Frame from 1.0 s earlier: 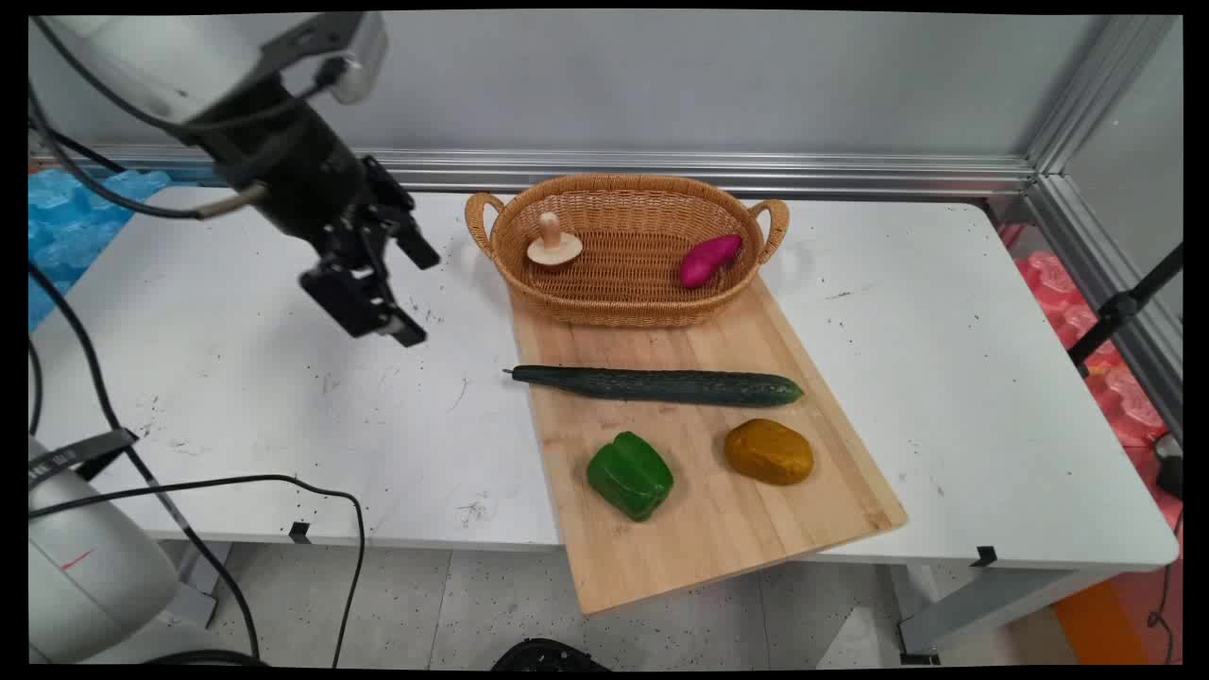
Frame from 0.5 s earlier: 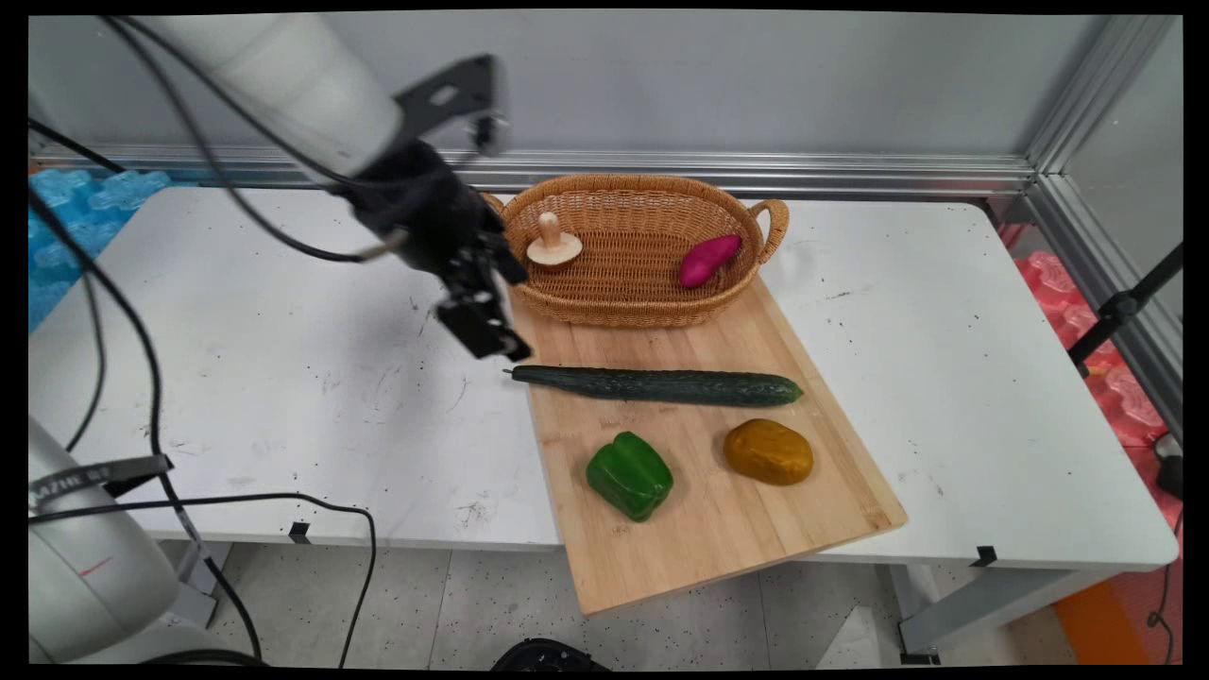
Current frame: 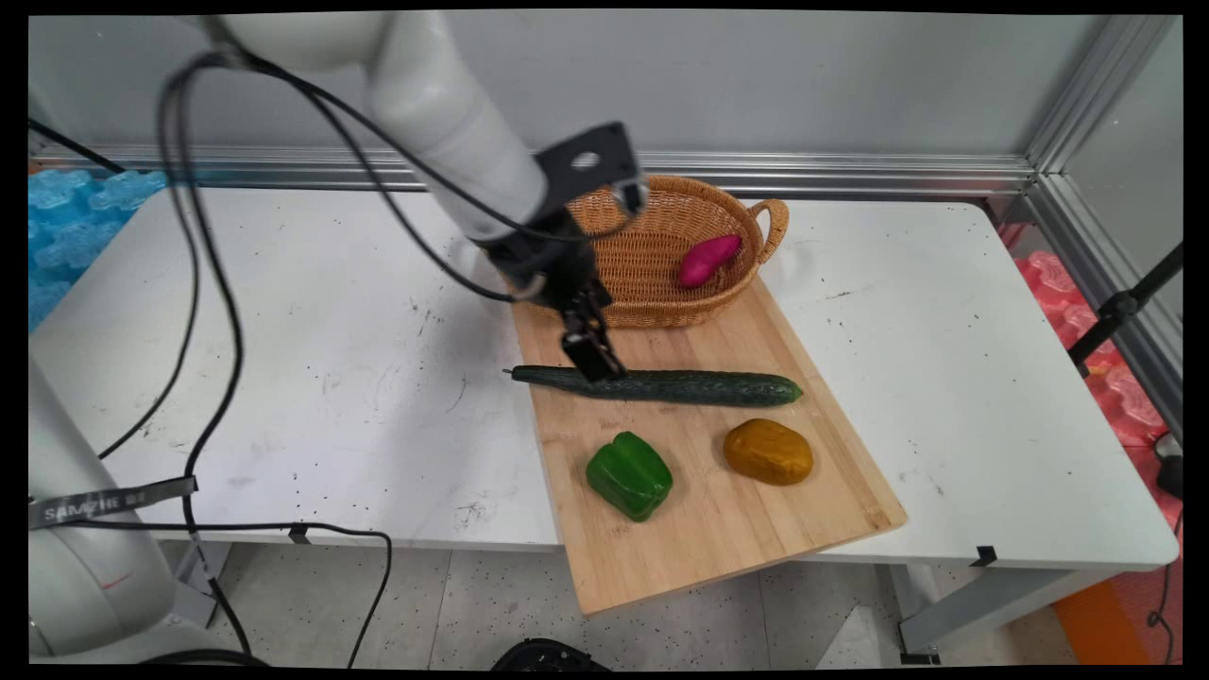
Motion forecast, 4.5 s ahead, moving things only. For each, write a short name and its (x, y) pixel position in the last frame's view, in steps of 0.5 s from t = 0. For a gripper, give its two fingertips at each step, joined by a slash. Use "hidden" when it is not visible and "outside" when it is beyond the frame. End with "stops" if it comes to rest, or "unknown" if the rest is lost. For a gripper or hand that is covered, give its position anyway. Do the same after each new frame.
green cucumber: (659, 385) (659, 385) (659, 387) (659, 389) (666, 364) (674, 333) (688, 280) (693, 237) (683, 238) (676, 246)
robot gripper: (608, 378)/(604, 302) (654, 398)/(650, 340) (670, 403)/(668, 358) (678, 404)/(678, 371) (686, 379)/(687, 350) (693, 348)/(697, 321) (704, 293)/(713, 266) (706, 248)/(717, 222) (690, 245)/(709, 231) (676, 249)/(705, 246)

